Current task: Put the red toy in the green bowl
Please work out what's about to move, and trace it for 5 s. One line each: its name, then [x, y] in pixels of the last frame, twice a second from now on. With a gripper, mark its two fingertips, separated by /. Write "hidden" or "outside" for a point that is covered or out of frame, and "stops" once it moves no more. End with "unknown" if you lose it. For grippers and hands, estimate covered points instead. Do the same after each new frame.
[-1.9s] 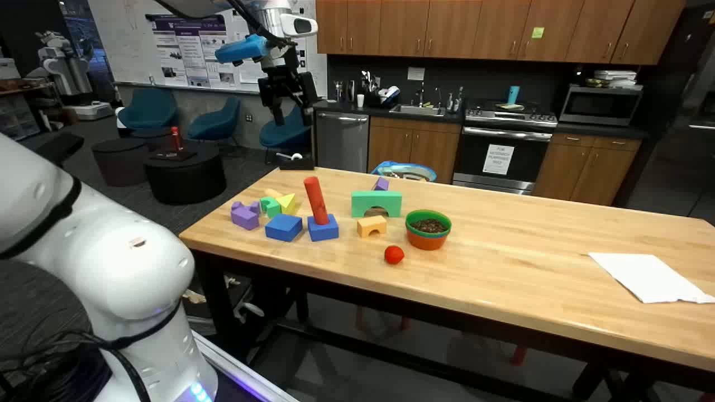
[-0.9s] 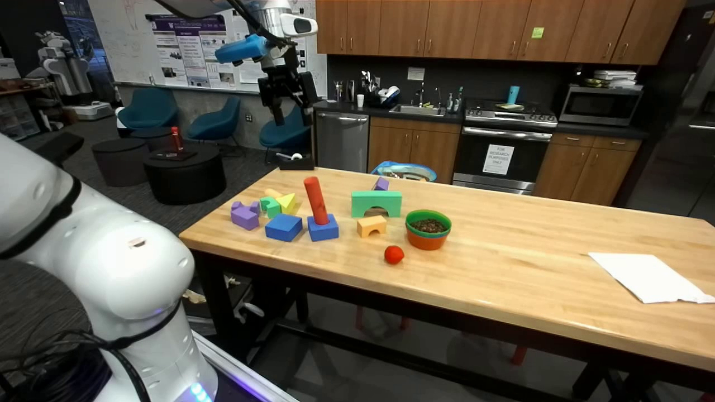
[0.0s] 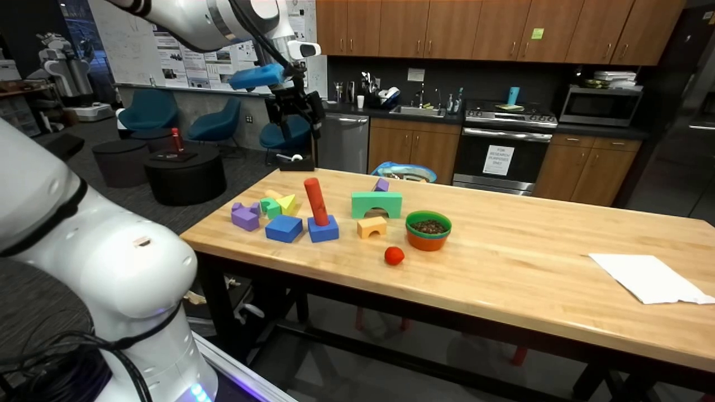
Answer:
gripper: [317, 139]/[290, 139] [329, 155]/[311, 149] [344, 174]/[336, 161] [353, 212]/[357, 194] [358, 233]/[365, 212] [354, 233]/[360, 213] [360, 234]/[366, 216] [369, 248]/[379, 228] [376, 255]/[389, 235] [381, 258]/[395, 238] [385, 260]/[399, 240]

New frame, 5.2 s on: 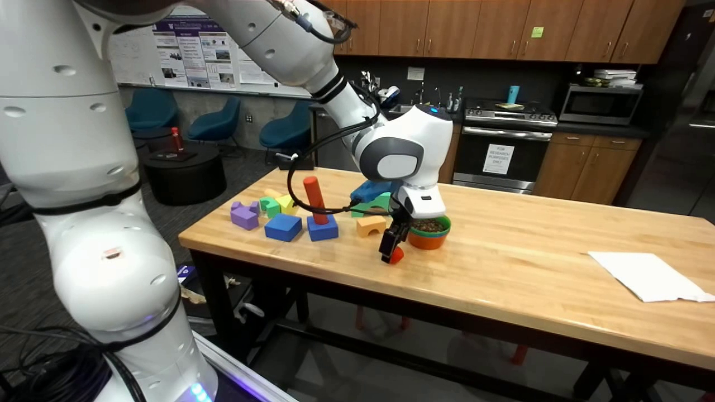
red round toy: [393, 255] [394, 255] [394, 255] [399, 253] [402, 254] [403, 255] [406, 252] [407, 241] [401, 220] [393, 195] [398, 179]
gripper: [386, 262]/[400, 242] [387, 265]/[401, 246] [389, 265]/[404, 247] [394, 261]/[404, 249] [395, 260]/[403, 250] [395, 260]/[403, 250] [398, 259]/[405, 248] [400, 248]/[407, 237] [392, 231]/[398, 219] [386, 201]/[391, 188] [388, 186]/[393, 173]

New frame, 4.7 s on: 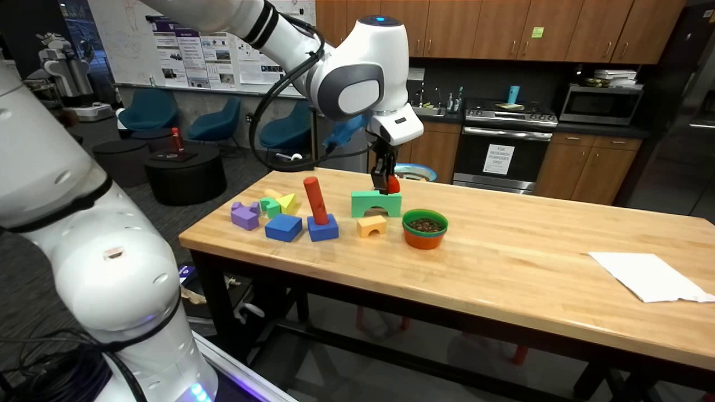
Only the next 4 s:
red round toy: [391, 185] [401, 176] [409, 194] [417, 213] [422, 228] stops
gripper: [385, 194]/[389, 181] [395, 185]/[400, 172] [412, 195]/[418, 184] [418, 214]/[424, 202] [419, 221]/[430, 202] [409, 212]/[418, 190] [372, 231]/[372, 204] [345, 273]/[334, 242] [341, 281]/[329, 249]

